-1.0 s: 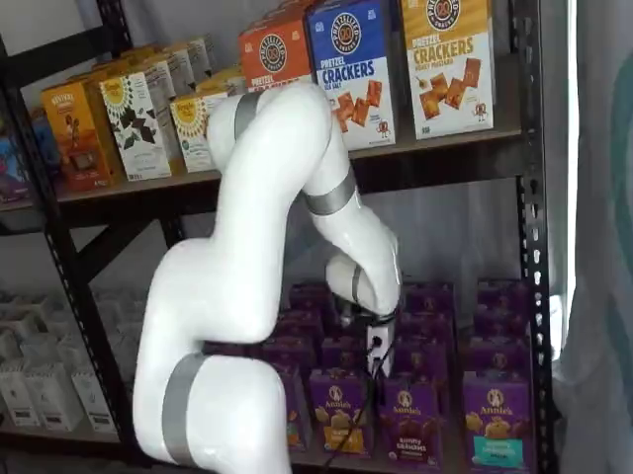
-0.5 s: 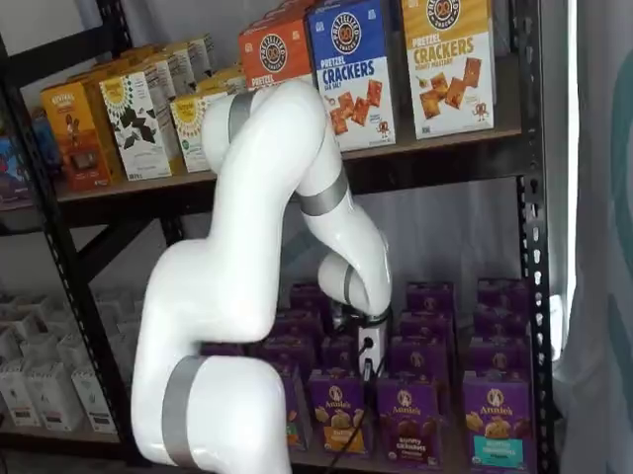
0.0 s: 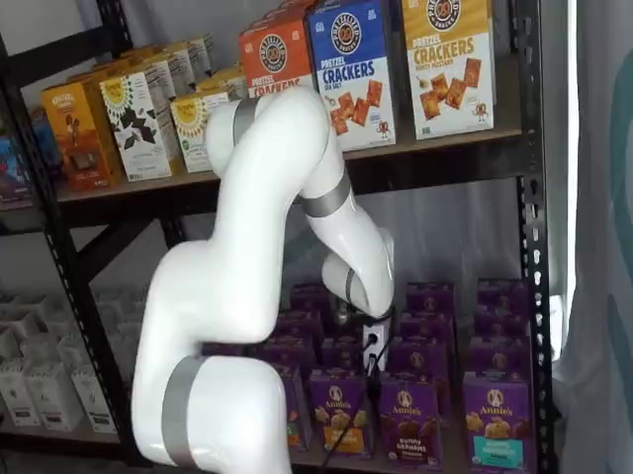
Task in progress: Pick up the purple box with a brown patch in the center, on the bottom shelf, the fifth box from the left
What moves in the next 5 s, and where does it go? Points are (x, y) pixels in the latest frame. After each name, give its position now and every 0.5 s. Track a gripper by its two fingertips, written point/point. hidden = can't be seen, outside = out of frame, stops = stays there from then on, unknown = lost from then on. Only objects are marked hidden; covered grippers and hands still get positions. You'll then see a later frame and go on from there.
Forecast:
gripper: (374, 394)/(380, 360) (381, 392)/(386, 358) (386, 393)/(391, 359) (390, 397)/(394, 364) (393, 402)/(397, 369) (395, 408)/(399, 375) (396, 409)/(400, 375) (397, 405)/(400, 380) (397, 404)/(400, 383) (397, 403)/(399, 387) (396, 403)/(398, 388)

